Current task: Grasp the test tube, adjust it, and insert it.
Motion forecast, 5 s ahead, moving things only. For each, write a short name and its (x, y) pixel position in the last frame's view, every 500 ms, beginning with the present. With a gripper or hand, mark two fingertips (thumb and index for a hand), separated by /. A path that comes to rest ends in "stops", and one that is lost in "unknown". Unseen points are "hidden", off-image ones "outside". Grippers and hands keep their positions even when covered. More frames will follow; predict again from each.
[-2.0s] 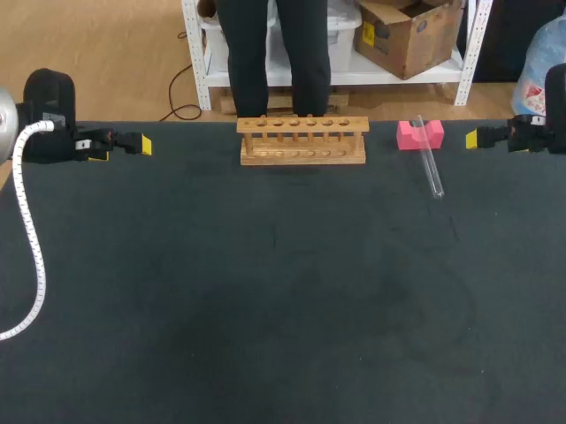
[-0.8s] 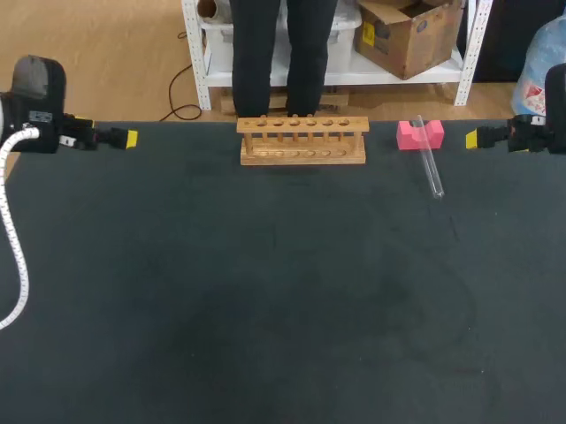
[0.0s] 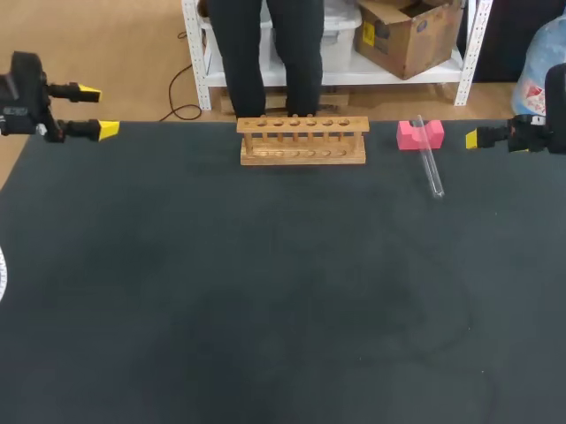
robot's left gripper: (100, 97)/(116, 126) (137, 94)/(144, 122) (149, 90)/(158, 118) stops
robot's right gripper: (469, 143)/(509, 146) (469, 143)/(509, 146) (469, 143)/(509, 146) (469, 143)/(509, 146) (460, 142)/(500, 140) (417, 139)/(462, 132) (406, 141)/(453, 133) (410, 150)/(458, 141) (408, 158)/(456, 151) (410, 159)/(457, 153) (415, 160)/(453, 155)

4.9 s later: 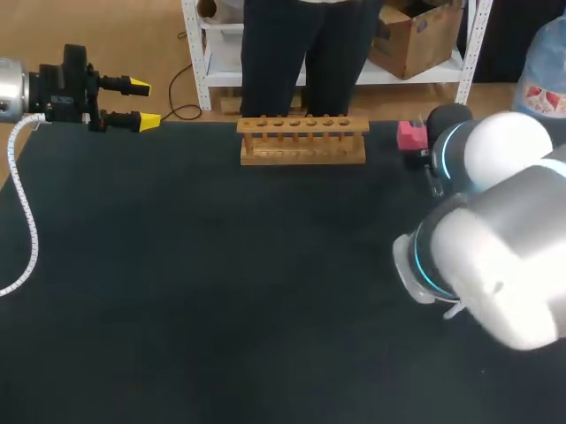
clear glass test tube: (429, 156) (429, 156) (429, 156) (430, 158) (431, 150) (420, 138) (390, 134) (358, 136) (348, 136) (339, 136) (333, 138)
robot's right gripper: (415, 159)/(457, 154) (416, 162)/(441, 158) (420, 162)/(436, 159) (424, 163)/(434, 161) (426, 157)/(436, 156) (423, 144)/(434, 143) (388, 136)/(400, 136) (348, 142)/(359, 141) (344, 139)/(355, 138) (335, 141)/(346, 140) (327, 144)/(338, 142)

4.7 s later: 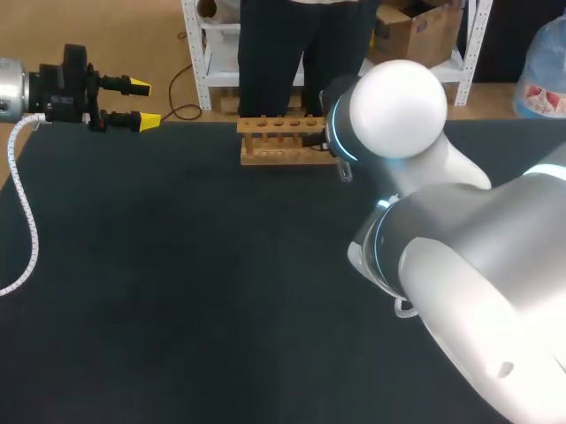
clear glass test tube: (335, 136) (331, 139) (326, 141) (326, 144) (325, 146) (329, 140) (353, 129) (370, 123) (376, 125) stops
human hand: outside outside outside outside outside outside outside outside (262, 68)/(257, 81) (364, 77)/(360, 91) (360, 76)/(359, 93)
robot's right gripper: (332, 142)/(343, 140) (326, 143)/(336, 142) (323, 148)/(334, 146) (323, 152)/(334, 150) (323, 154)/(333, 152) (326, 146)/(336, 145) (346, 135)/(358, 134) (368, 133)/(380, 132) stops

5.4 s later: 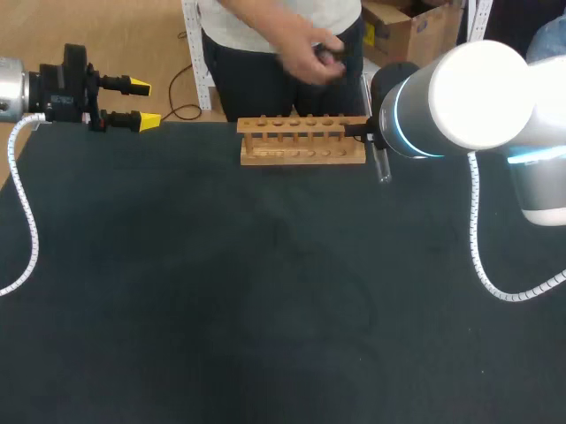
clear glass test tube: (375, 128) (363, 132) (334, 132) (327, 134) (327, 138) (331, 138) (344, 133) (357, 127) (368, 124) (374, 123) (381, 123)
robot's right gripper: (371, 135)/(382, 134) (360, 137)/(371, 137) (331, 137)/(342, 136) (324, 140)/(335, 139) (325, 145)/(335, 144) (325, 148)/(336, 147) (326, 146)/(337, 145) (340, 137)/(351, 136) (368, 132)/(380, 132) (377, 132)/(389, 132) (377, 133)/(389, 132)

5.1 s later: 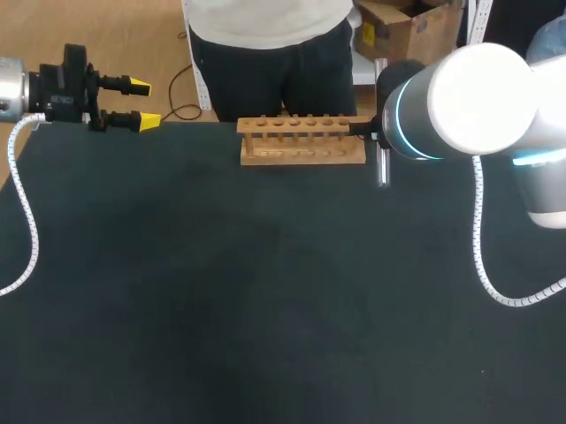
clear glass test tube: (382, 123) (377, 101) (372, 79) (356, 62) (346, 63) (340, 65) (337, 68) (337, 70) (338, 74) (336, 80) (332, 86)
robot's right gripper: (377, 133)/(389, 132) (377, 126)/(389, 126) (362, 96)/(374, 99) (346, 75)/(357, 78) (337, 72)/(348, 74) (331, 73)/(343, 74) (328, 74)/(339, 75) (329, 75)/(340, 76) (330, 80)/(341, 80) (328, 86)/(338, 87) (325, 93)/(335, 93)

